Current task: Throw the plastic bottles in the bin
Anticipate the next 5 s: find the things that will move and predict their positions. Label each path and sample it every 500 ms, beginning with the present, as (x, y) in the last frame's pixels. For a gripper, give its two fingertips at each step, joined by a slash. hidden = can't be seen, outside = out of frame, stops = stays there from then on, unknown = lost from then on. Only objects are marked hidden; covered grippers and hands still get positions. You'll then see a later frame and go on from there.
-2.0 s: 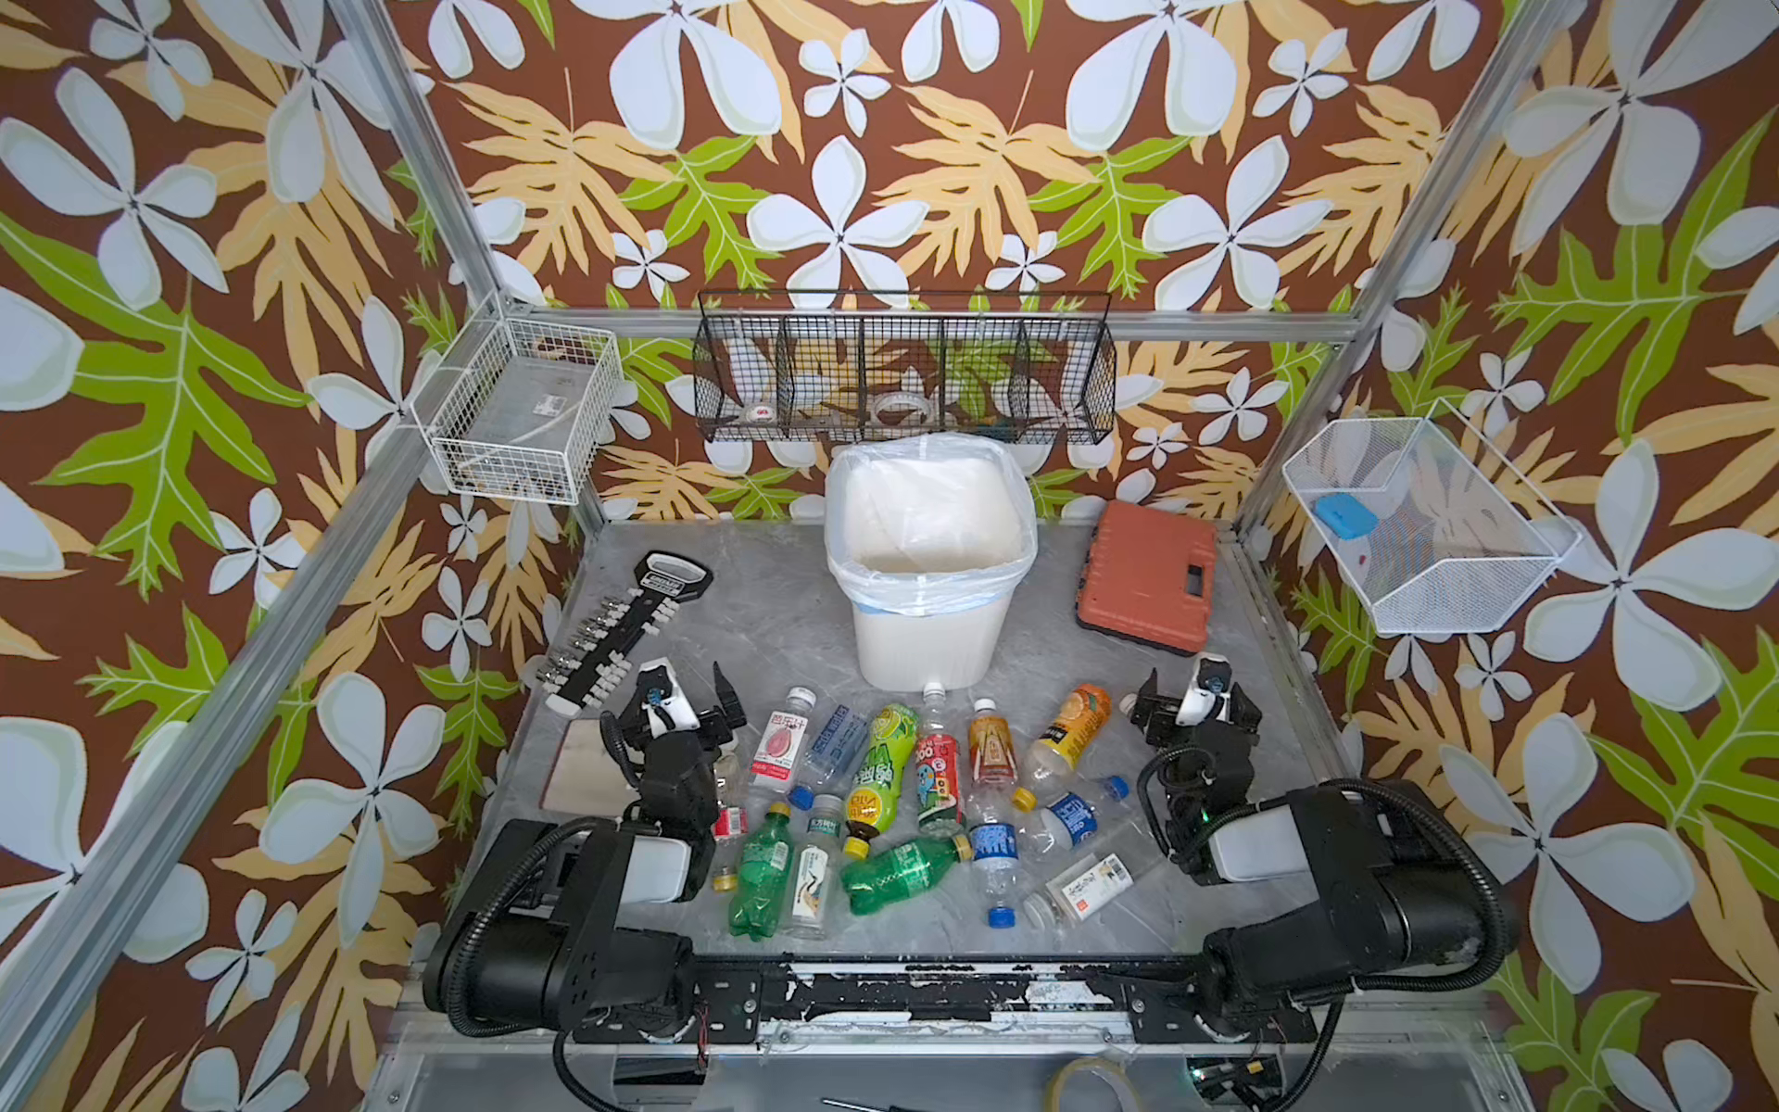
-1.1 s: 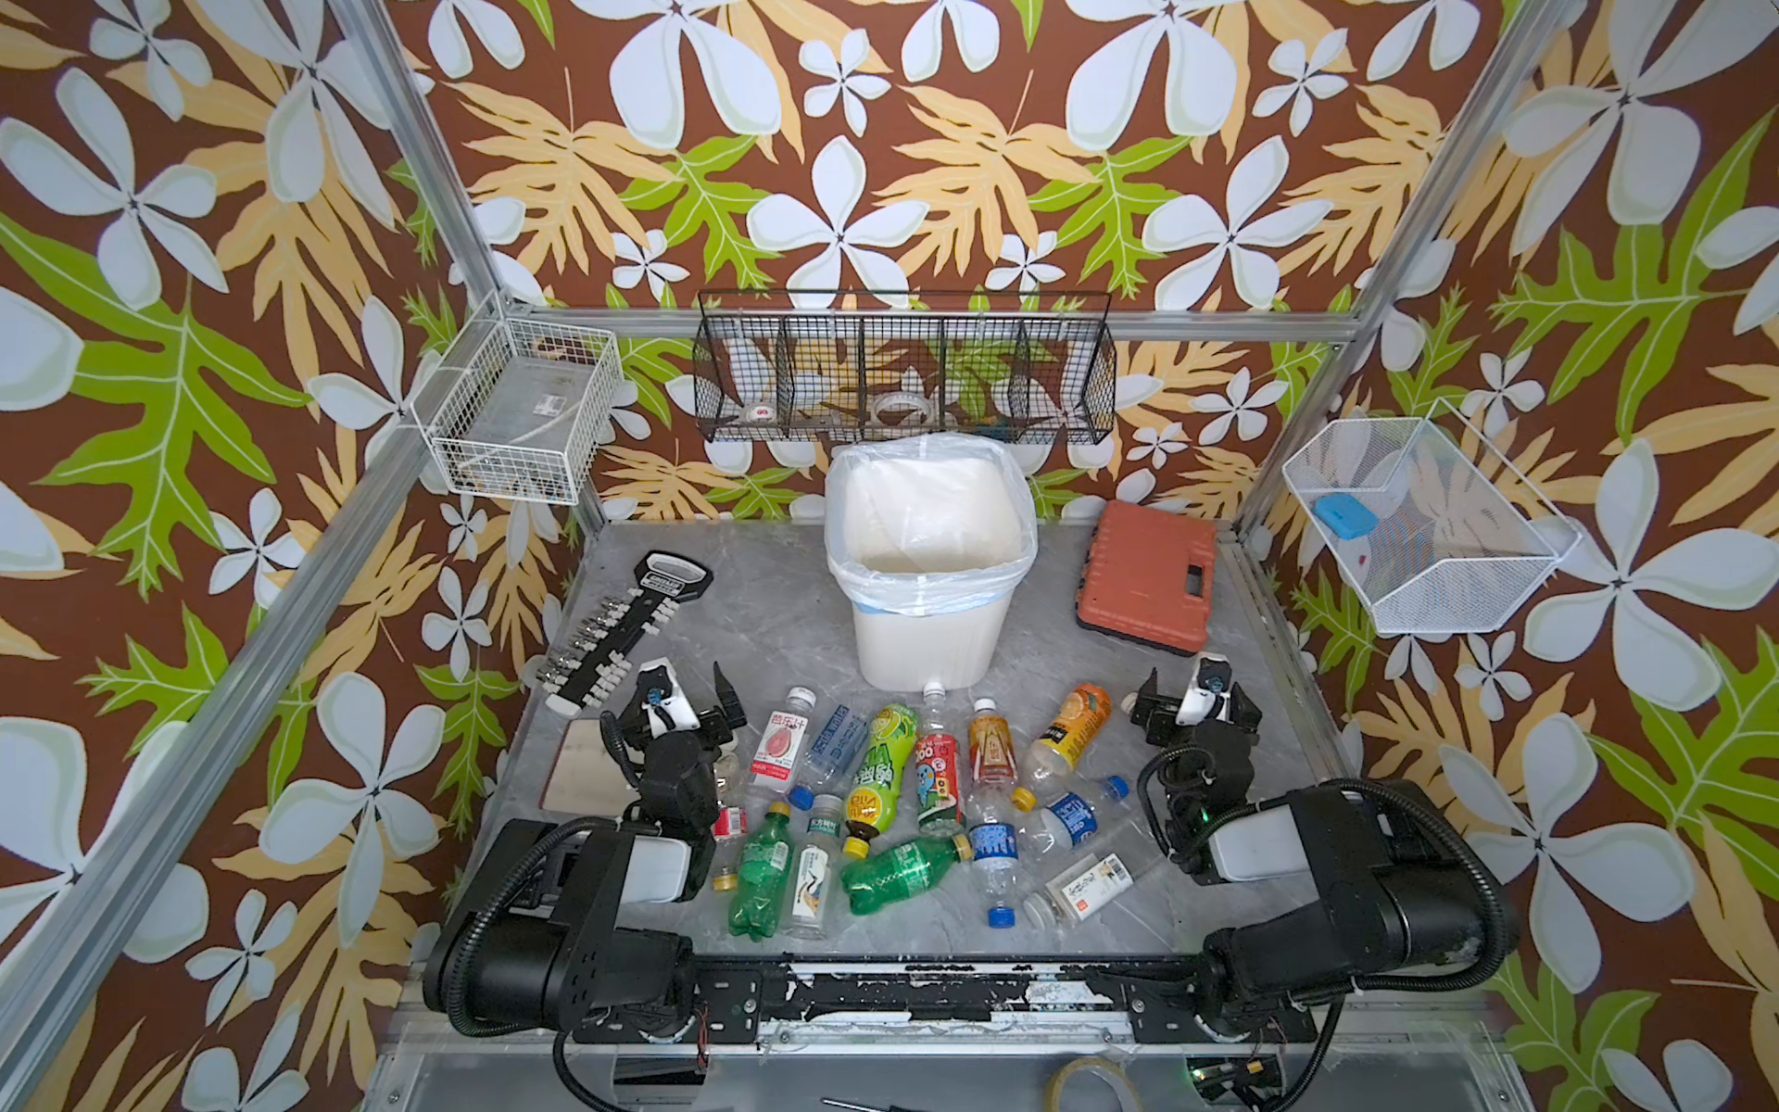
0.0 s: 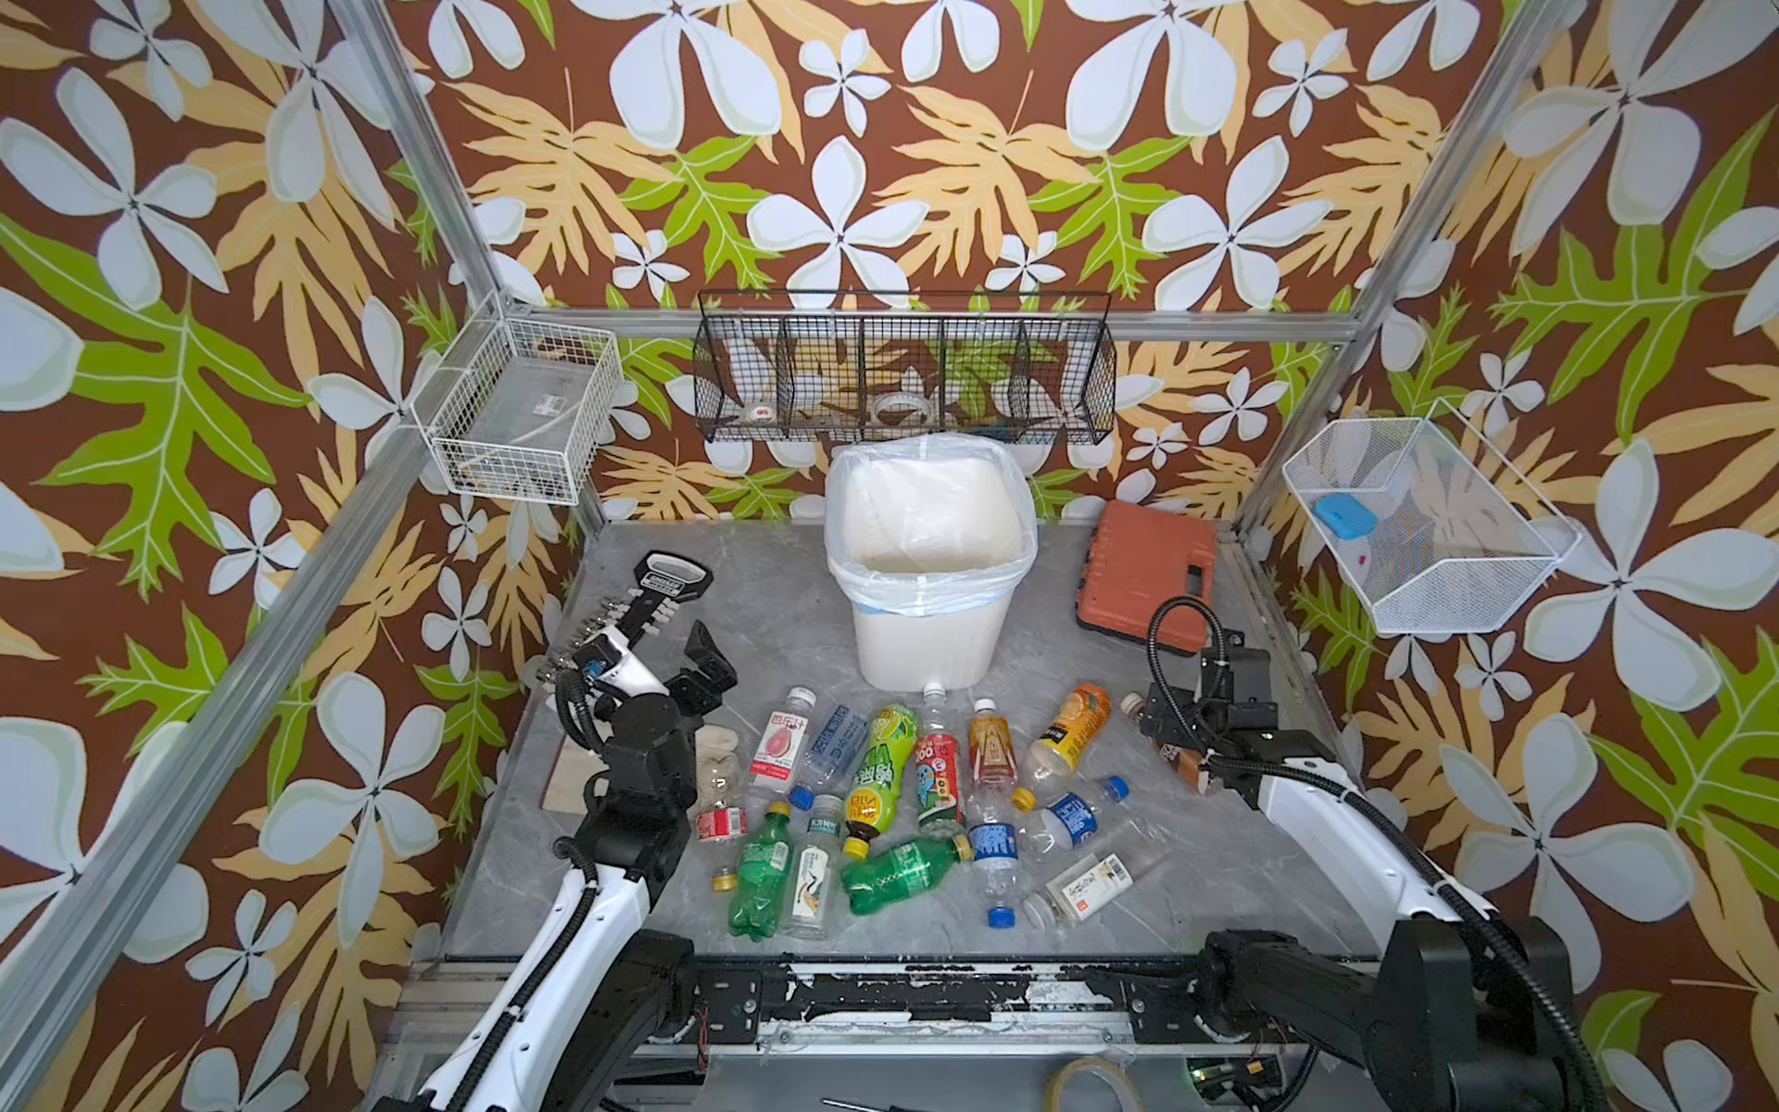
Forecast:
brown coffee bottle: (1162, 739) (1162, 739) (1162, 739) (1171, 675) (1110, 528) (952, 460) (884, 470) hidden hidden hidden hidden
left gripper: (612, 639)/(698, 620) (623, 642)/(709, 625) (625, 644)/(711, 630) (625, 650)/(711, 636) (622, 665)/(708, 651) (620, 680)/(705, 667) (621, 688)/(704, 677) (626, 695)/(709, 684) (646, 725)/(727, 715) (679, 769)/(754, 764) (693, 792)/(754, 788)
right gripper: (1148, 684)/(1223, 687) (1134, 723)/(1201, 726) (1138, 734)/(1192, 737) (1145, 679)/(1196, 682) (1082, 541)/(1136, 540) (928, 478)/(981, 473) (860, 489)/(921, 482) (918, 501)/(994, 500) (1037, 530)/(1115, 536) (1054, 545)/(1131, 551) (1054, 548)/(1131, 553)

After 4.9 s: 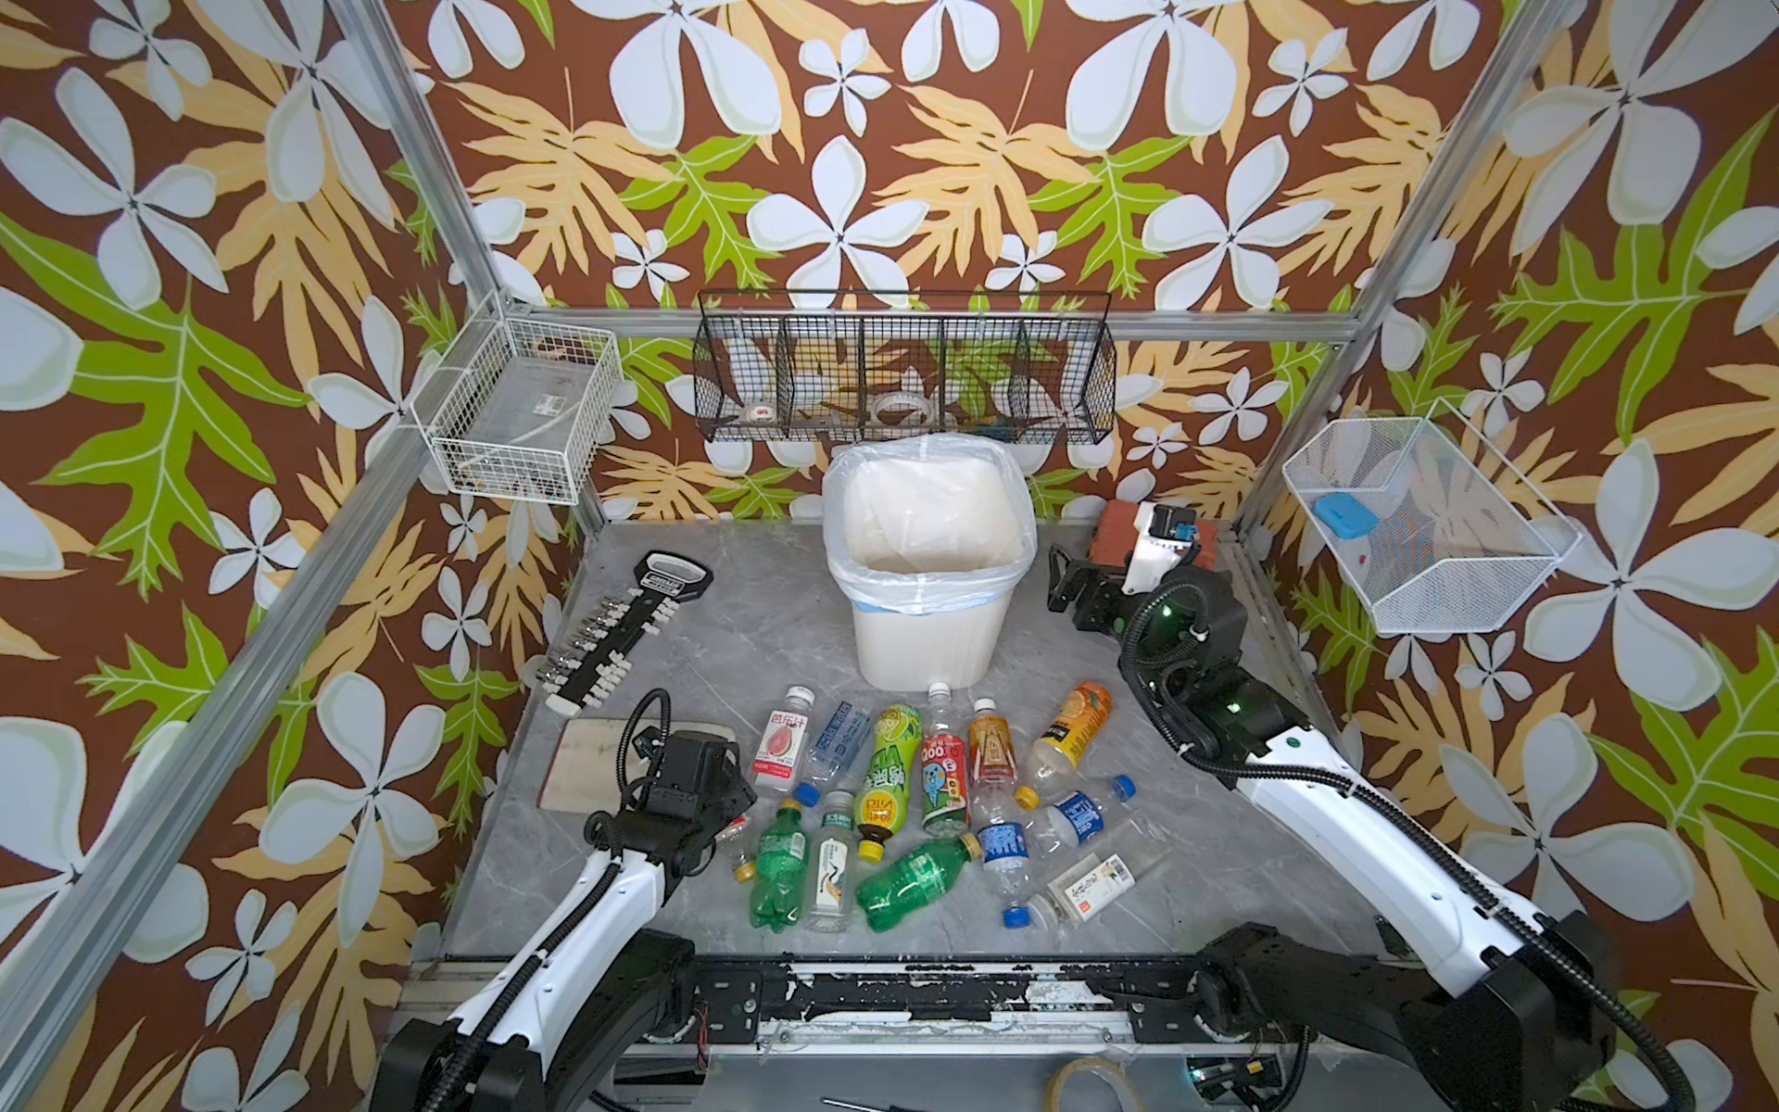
clear bottle with red label and yellow cap: (725, 812) (725, 773) (725, 665) (753, 545) (895, 465) (921, 495) hidden hidden hidden hidden hidden
left gripper: (692, 798)/(756, 795) (695, 767)/(748, 759) (692, 651)/(745, 638) (717, 525)/(771, 509) (869, 443)/(921, 435) (892, 438)/(960, 432) (858, 434)/(935, 429) (755, 607)/(828, 601) (726, 630)/(804, 624) (712, 639)/(792, 633) (703, 644)/(782, 638)
right gripper: (1054, 548)/(1131, 553) (1054, 548)/(1131, 553) (1055, 549)/(1133, 555) (1058, 552)/(1136, 557) (1072, 564)/(1150, 572) (1076, 574)/(1154, 582) (1071, 591)/(1148, 596) (1057, 643)/(1129, 649) (1046, 688)/(1114, 697) (1038, 709)/(1099, 719) (1032, 707)/(1086, 717)

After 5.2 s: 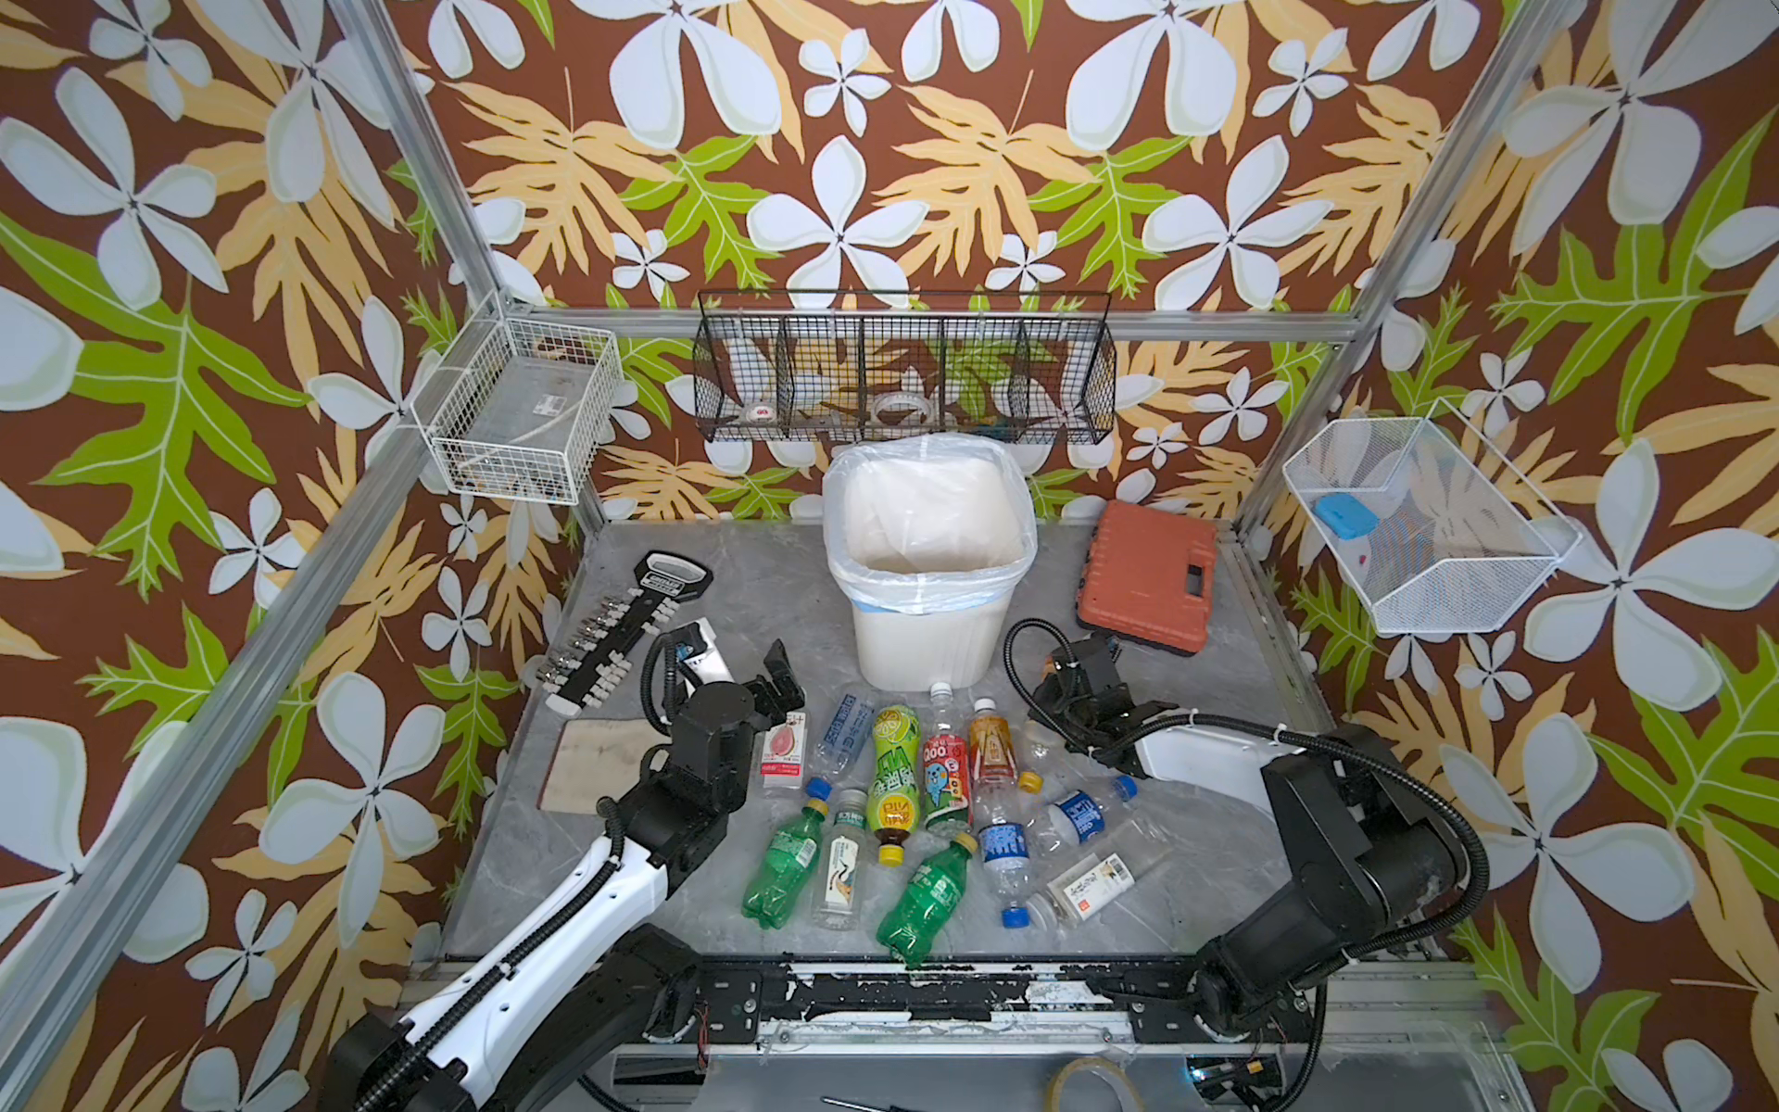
orange juice bottle: (1051, 720) (1070, 676) (1095, 546) (1039, 473) (972, 480) (960, 540) (953, 564) stops
left gripper: (700, 645)/(778, 639) (703, 651)/(784, 645) (697, 666)/(775, 659) (691, 672)/(769, 665) (687, 676)/(764, 669) (692, 673)/(770, 666) (715, 669)/(791, 664) (737, 676)/(809, 673) (753, 716)/(821, 717) (758, 729)/(816, 732) (753, 714)/(808, 714)
right gripper: (1031, 701)/(1081, 709) (1054, 659)/(1101, 664) (1071, 535)/(1124, 540) (1015, 462)/(1068, 465) (948, 453)/(1006, 451) (967, 488)/(1042, 486) (1044, 573)/(1119, 579) (1048, 587)/(1123, 592) stops

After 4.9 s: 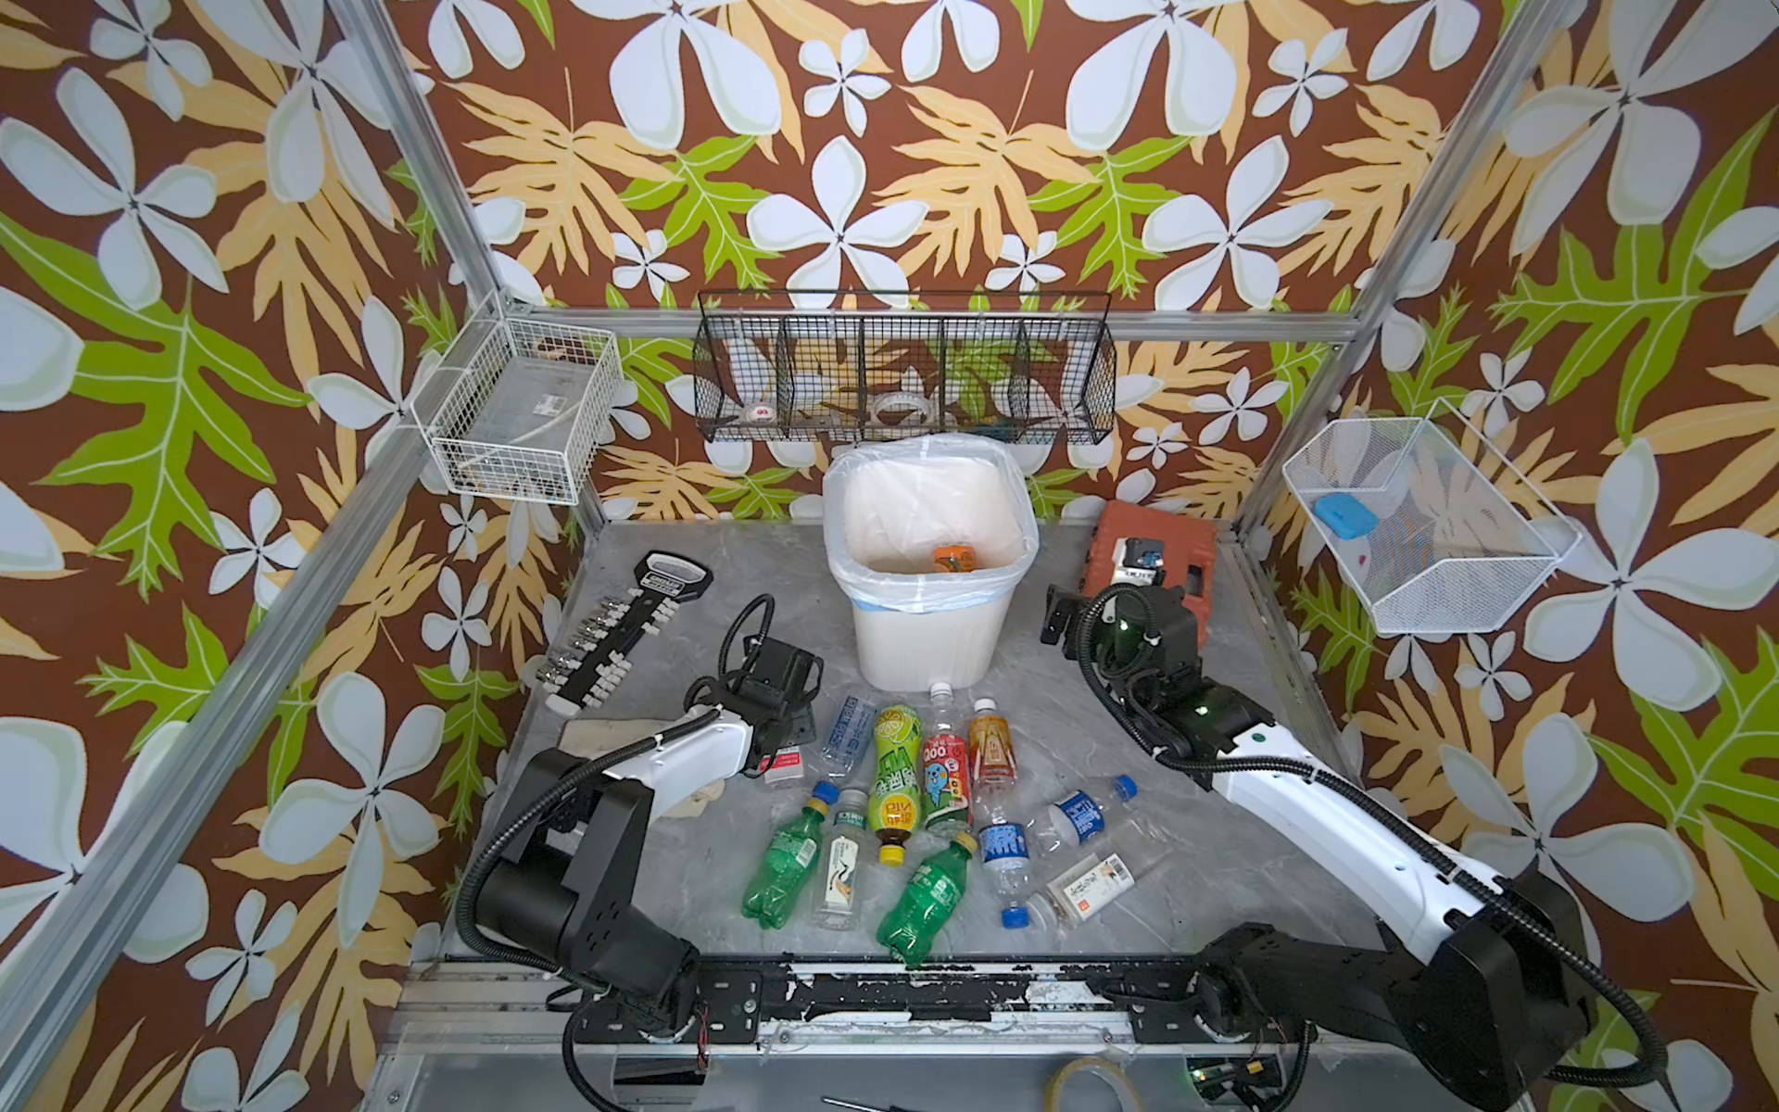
pink-label bottle with white cap: (781, 731) (770, 695) (771, 634) (874, 503) (918, 468) hidden hidden hidden hidden hidden hidden
left gripper: (756, 723)/(812, 726) (739, 678)/(792, 670) (738, 614)/(794, 603) (846, 485)/(902, 480) (893, 448)/(950, 445) (883, 449)/(958, 446) (809, 514)/(887, 511) (755, 622)/(830, 619) (742, 637)/(819, 634) stops
right gripper: (1051, 587)/(1126, 592) (1051, 587)/(1126, 592) (1051, 586)/(1126, 592) (1061, 585)/(1136, 592) (1066, 586)/(1141, 594) (1067, 587)/(1142, 595) (1059, 592)/(1134, 598) (1042, 607)/(1115, 612) (990, 673)/(1059, 675) (966, 722)/(1026, 722) (967, 737)/(1015, 737)

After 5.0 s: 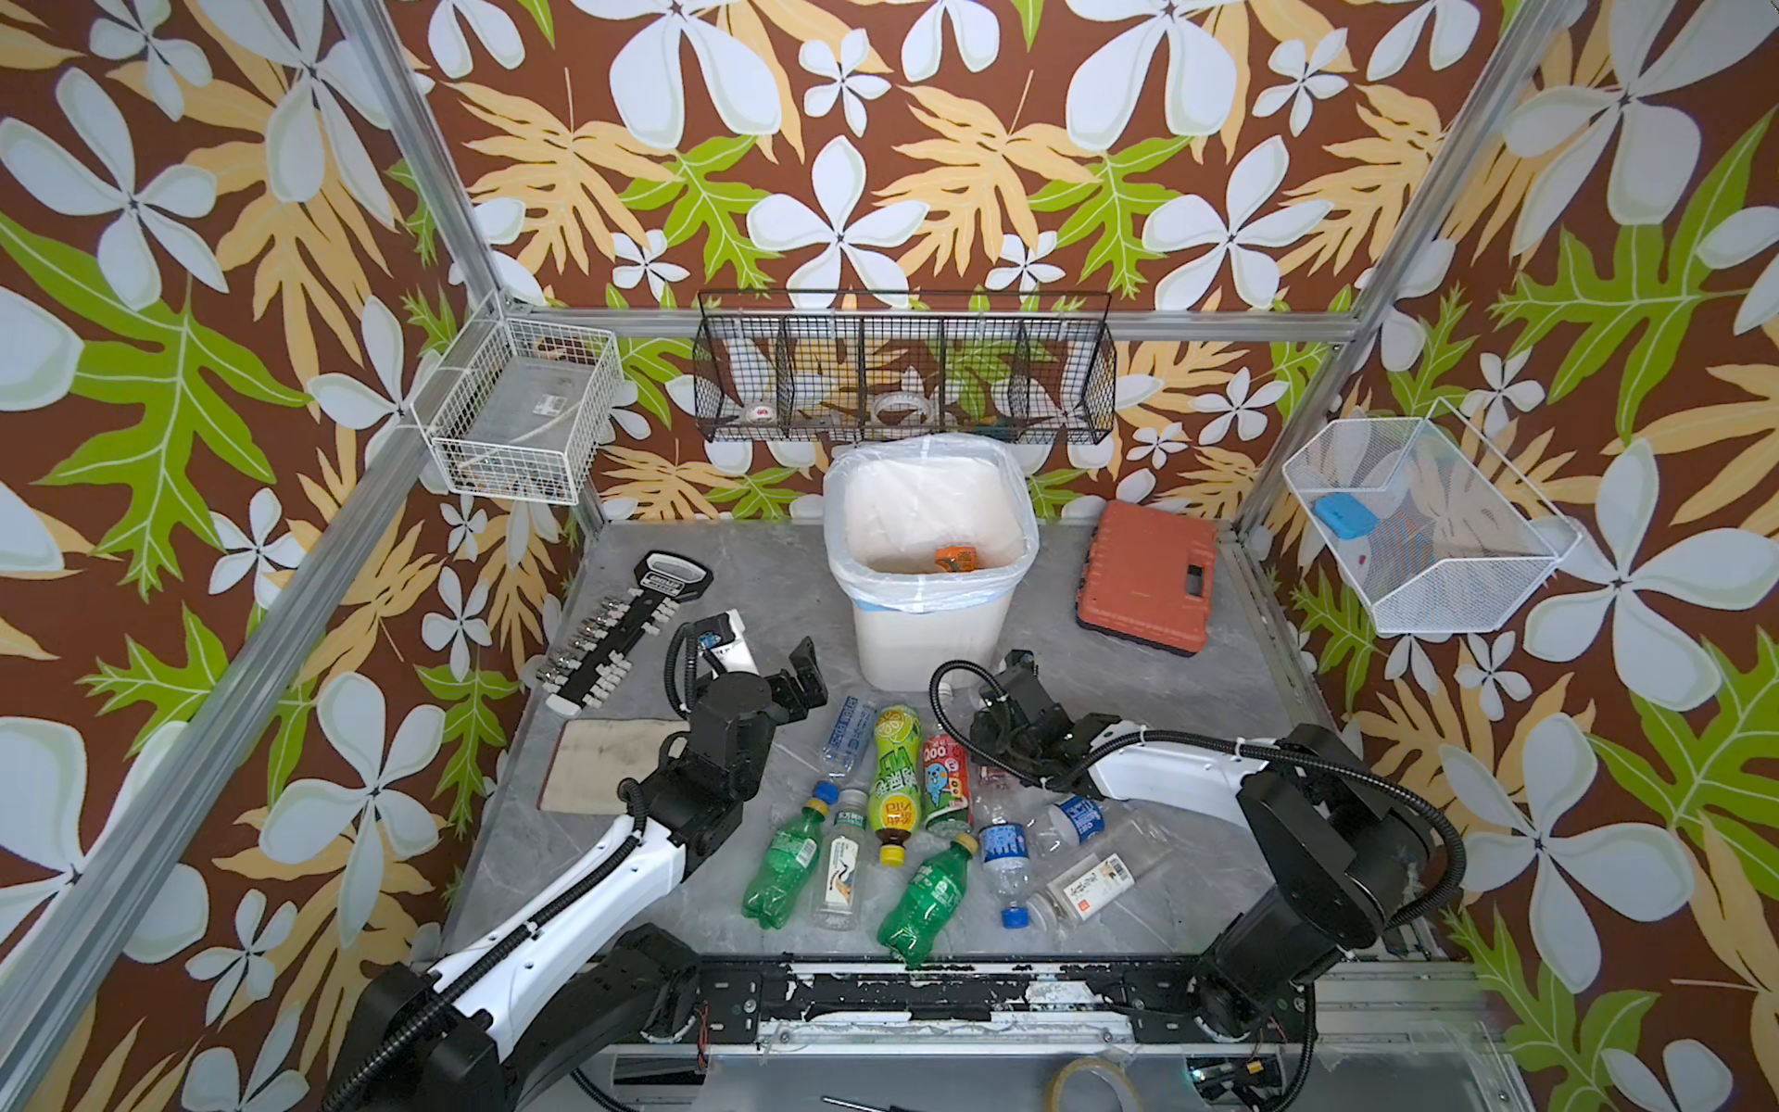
amber tea bottle: (990, 751) (1026, 723) (1106, 575) (1011, 483) hidden hidden hidden hidden hidden hidden hidden
left gripper: (731, 639)/(809, 637) (728, 645)/(806, 639) (717, 653)/(795, 648) (708, 660)/(786, 655) (706, 662)/(784, 656) (706, 662)/(784, 656) (720, 659)/(798, 653) (768, 687)/(840, 687) (796, 704)/(865, 707) (807, 715)/(868, 719) (817, 726)/(864, 731)
right gripper: (967, 737)/(1015, 737) (1004, 712)/(1051, 714) (1081, 562)/(1131, 567) (986, 471)/(1039, 472) (990, 484)/(1051, 487) (1019, 524)/(1091, 528) (1051, 587)/(1126, 592) stops

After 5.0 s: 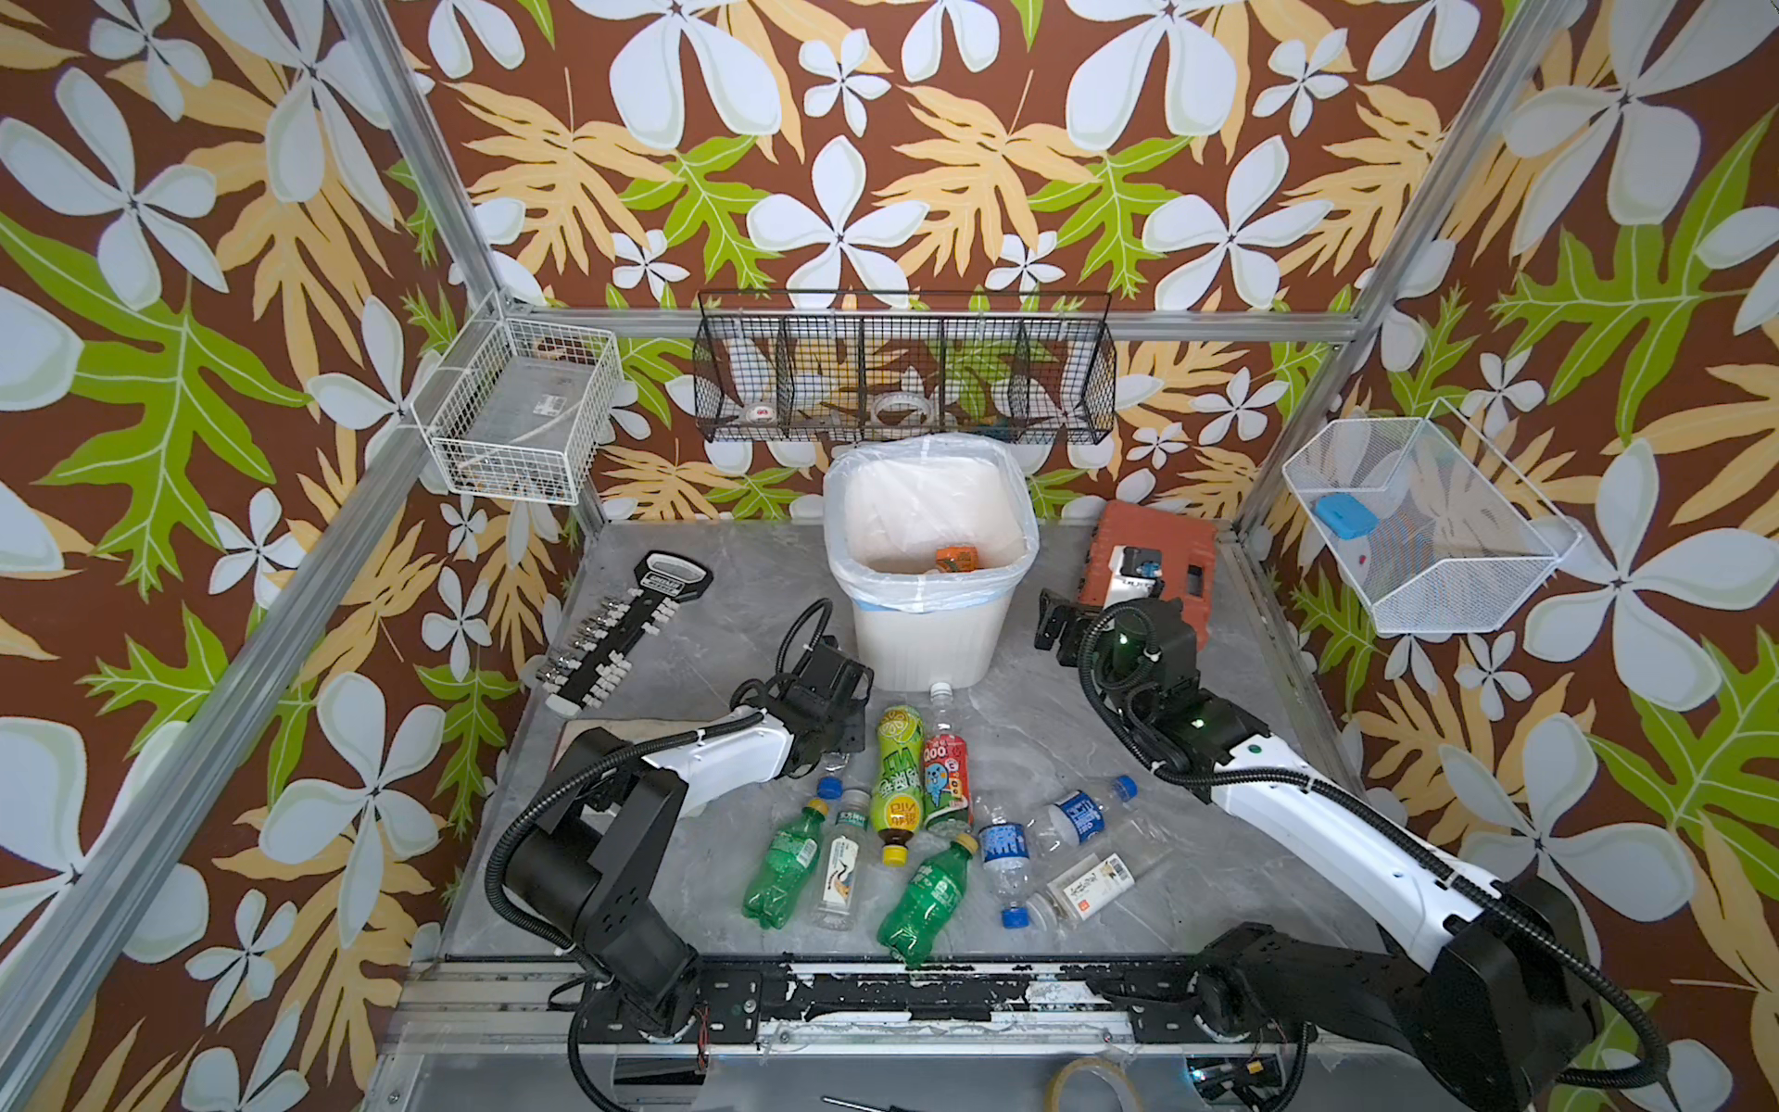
clear bluish bottle with blue cap: (840, 739) (814, 709) (787, 639) (859, 503) (887, 467) (886, 515) (881, 553) stops
left gripper: (817, 726)/(864, 731) (789, 695)/(836, 695) (756, 623)/(806, 614) (831, 484)/(881, 478) (862, 453)/(912, 450) (818, 504)/(892, 498) (774, 579)/(849, 574) (751, 637)/(826, 634) (746, 643)/(824, 640) (739, 647)/(817, 643) (734, 651)/(812, 645)
right gripper: (1042, 589)/(1117, 595) (1046, 589)/(1121, 595) (1051, 589)/(1126, 595) (1056, 589)/(1131, 595) (1070, 592)/(1145, 600) (1060, 595)/(1135, 602) (1048, 599)/(1123, 605) (1037, 620)/(1109, 625) (962, 692)/(1031, 692) (936, 722)/(1000, 722) (915, 745)/(976, 745)

